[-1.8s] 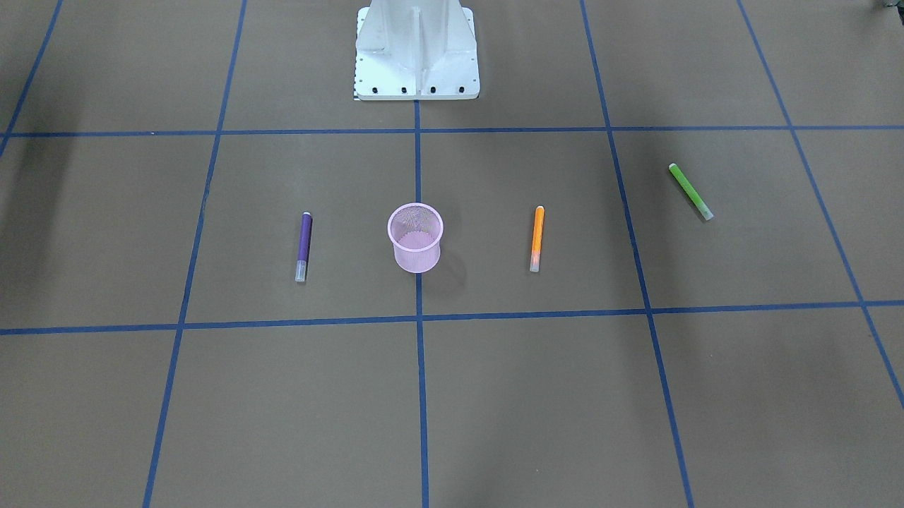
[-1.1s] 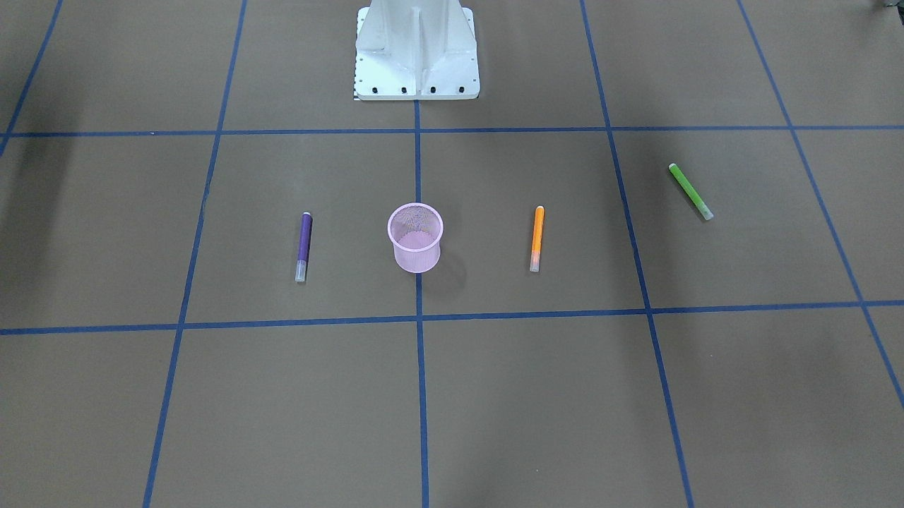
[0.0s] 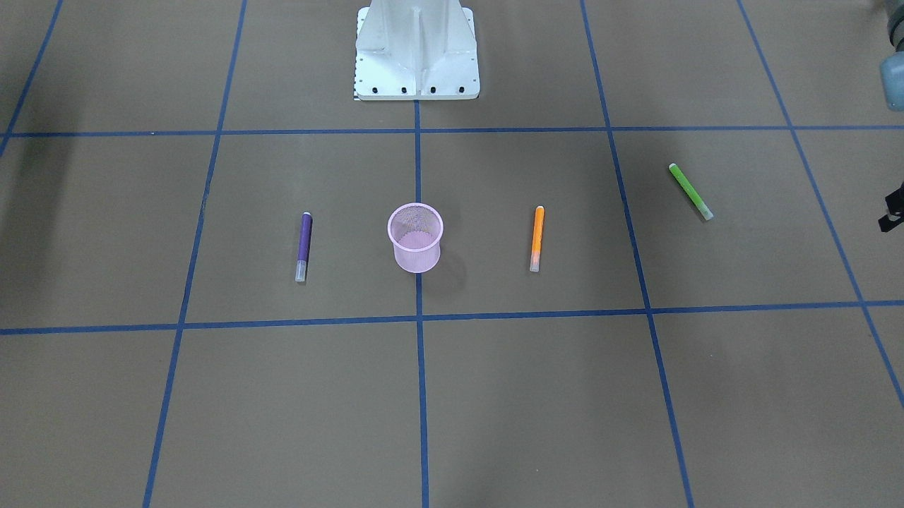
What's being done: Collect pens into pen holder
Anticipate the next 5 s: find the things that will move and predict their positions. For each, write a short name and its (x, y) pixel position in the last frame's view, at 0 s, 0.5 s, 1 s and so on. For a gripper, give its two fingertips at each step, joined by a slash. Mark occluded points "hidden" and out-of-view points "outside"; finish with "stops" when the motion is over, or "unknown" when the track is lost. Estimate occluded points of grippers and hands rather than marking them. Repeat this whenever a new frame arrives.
robot's left gripper: outside/(884, 228) (859, 226)/(810, 230) (771, 199)/(730, 211) (728, 185)/(688, 198) (717, 189)/(680, 201) (709, 197)/(679, 207) (710, 197)/(685, 206) (709, 198)/(687, 206) (709, 200)/(687, 208) (704, 203)/(691, 207) (700, 202)/(692, 205)

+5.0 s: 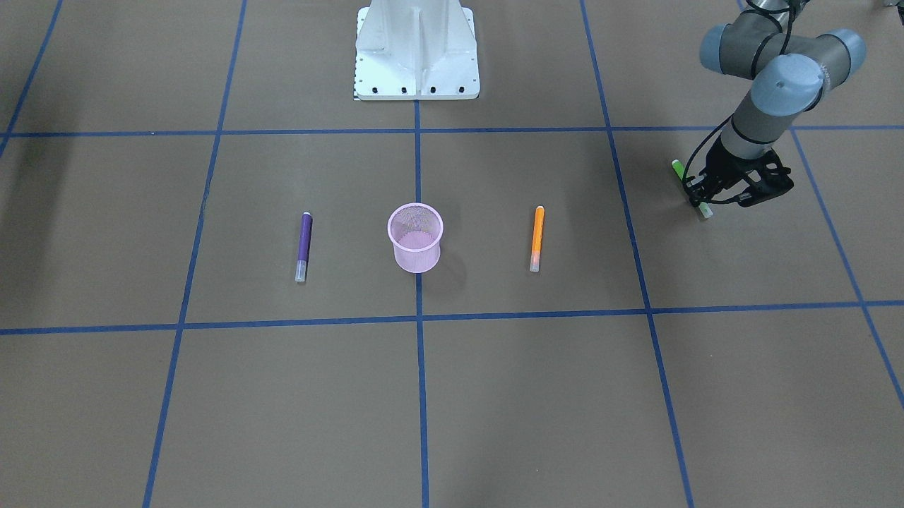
green pen: (692, 189) (697, 191) (698, 193) (661, 206) (624, 219) (588, 231) (558, 238) (528, 244) (510, 248) stops
robot's left gripper: (700, 202)/(692, 204) (704, 198)/(697, 200) (710, 210)/(702, 212) (687, 223)/(679, 225) (668, 233)/(660, 236) (600, 247)/(591, 249) (544, 256)/(534, 258) (529, 261)/(519, 263) stops

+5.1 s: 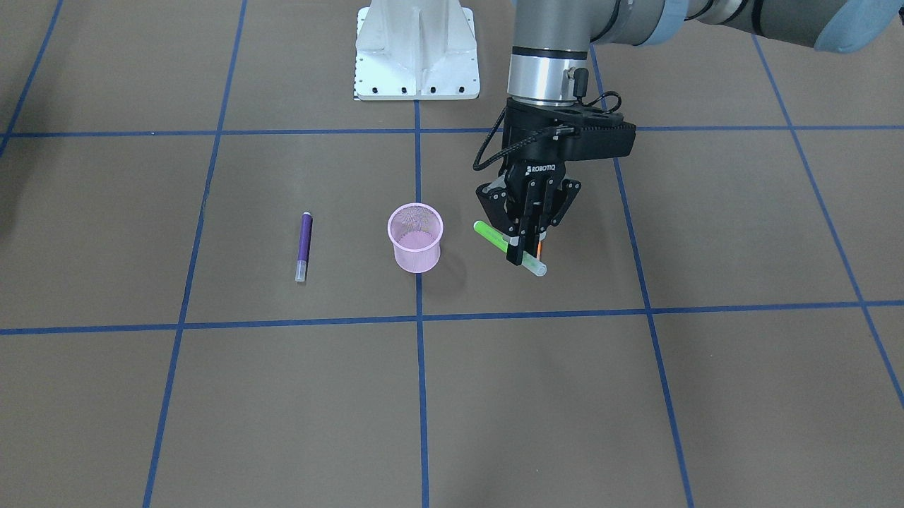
green pen: (510, 248) (509, 248) (509, 247) (503, 246) (484, 244) (465, 241) (451, 240) (439, 239) (428, 239) (421, 239) (414, 240)
robot's left gripper: (527, 262)/(516, 264) (526, 261)/(515, 264) (525, 261)/(515, 263) (525, 261)/(515, 263) (521, 260)/(510, 262) (492, 254)/(482, 256) (444, 252)/(433, 254) (440, 256)/(429, 258) (437, 248)/(427, 250) (437, 240)/(427, 242) (441, 233)/(414, 237)

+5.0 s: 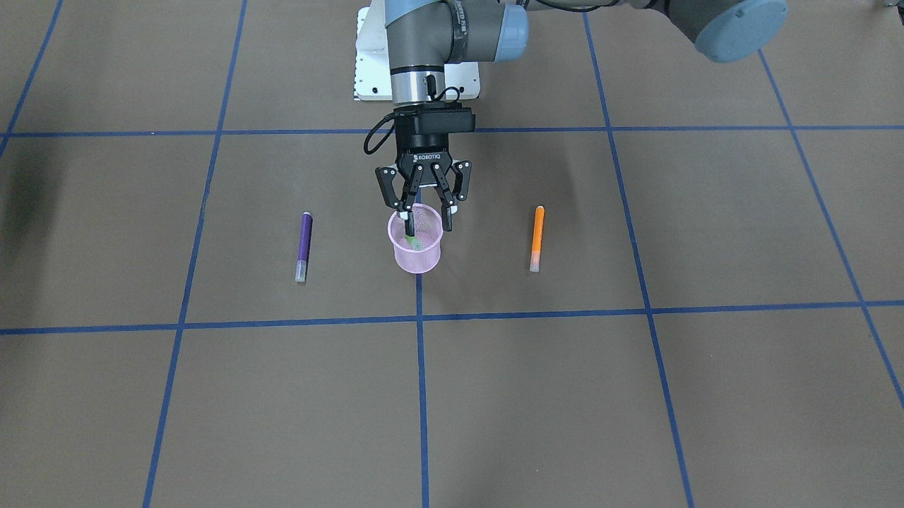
yellow pen: hidden hidden hidden hidden hidden (59, 265) (69, 265) (85, 264) (99, 264) stops
robot's left gripper: (442, 233)/(414, 237) (455, 197)/(403, 197) (496, 215)/(446, 215) (541, 228)/(492, 229) (542, 241)/(498, 238) (543, 257)/(502, 252) (551, 259)/(512, 254) (551, 260)/(519, 256) (549, 261)/(523, 258) (546, 261)/(527, 258) (540, 260)/(531, 259)
robot's right gripper: outside outside outside outside outside (42, 290)/(29, 293) (72, 289)/(60, 292) (94, 288)/(82, 291) stops

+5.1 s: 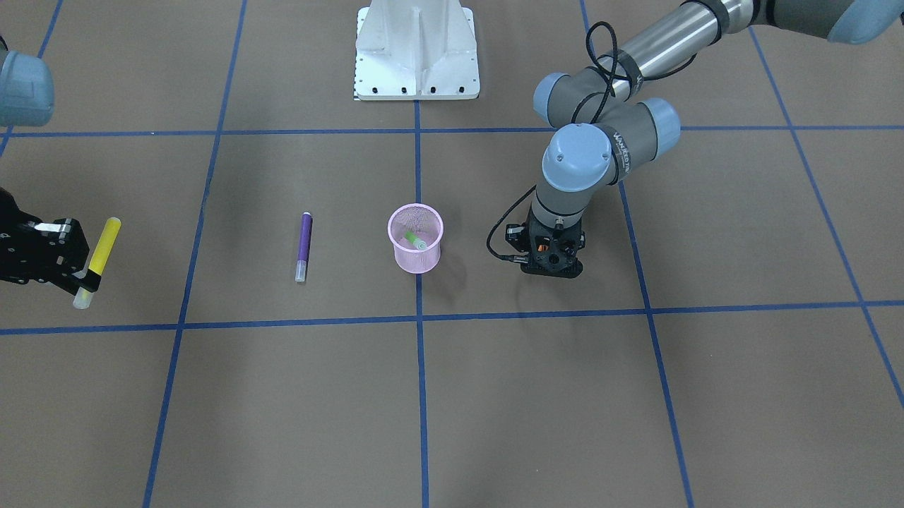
orange pen: hidden hidden (560, 250) (562, 254) (572, 251) (581, 249) (582, 250) (582, 250) (579, 249) (560, 244) (540, 240)
yellow pen: (97, 262) (150, 262) (210, 261) (333, 243) (366, 234) (399, 226) (405, 225) (407, 232) (409, 237) (413, 238) (417, 238)
robot's left gripper: (539, 259)/(531, 258) (549, 265)/(540, 264) (565, 273)/(556, 273) (567, 277)/(558, 276) (577, 277)/(567, 276) (587, 274)/(577, 274) (590, 275)/(579, 275) (591, 275)/(580, 275) (590, 275)/(579, 275) (583, 269)/(572, 268) (568, 262)/(556, 261)
robot's right gripper: (99, 286)/(87, 289) (109, 284)/(96, 288) (212, 283)/(199, 286) (337, 263)/(324, 265) (387, 248)/(375, 250) (409, 233)/(398, 235) (411, 232)/(400, 234) (410, 238)/(399, 239) (418, 242)/(396, 244) (437, 226)/(379, 236) (378, 246)/(320, 255)

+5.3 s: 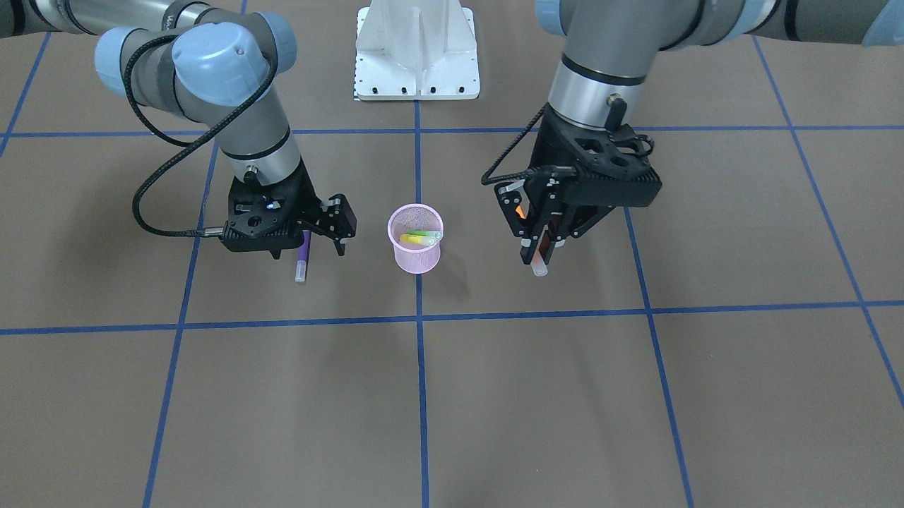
orange pen: (530, 237) (485, 225) (442, 215) (417, 222) (417, 228) (418, 234) (414, 230) (411, 234) (413, 237) stops
robot's left gripper: (539, 261)/(526, 260) (501, 249)/(488, 250) (452, 228)/(441, 229) (422, 244)/(410, 245) (421, 256)/(409, 257) (425, 262)/(414, 264) (420, 255)/(409, 257) (420, 251)/(407, 252) (448, 230)/(387, 231) (503, 242)/(439, 239) (533, 247)/(469, 243)
robot's right gripper: (340, 250)/(282, 254) (305, 259)/(247, 259) (299, 262)/(242, 262) (299, 265)/(245, 266) (312, 258)/(260, 259) (316, 255)/(265, 256) (315, 256)/(264, 257) (316, 261)/(265, 261) (318, 264)/(268, 264) (327, 262)/(279, 262) (327, 260)/(289, 258)

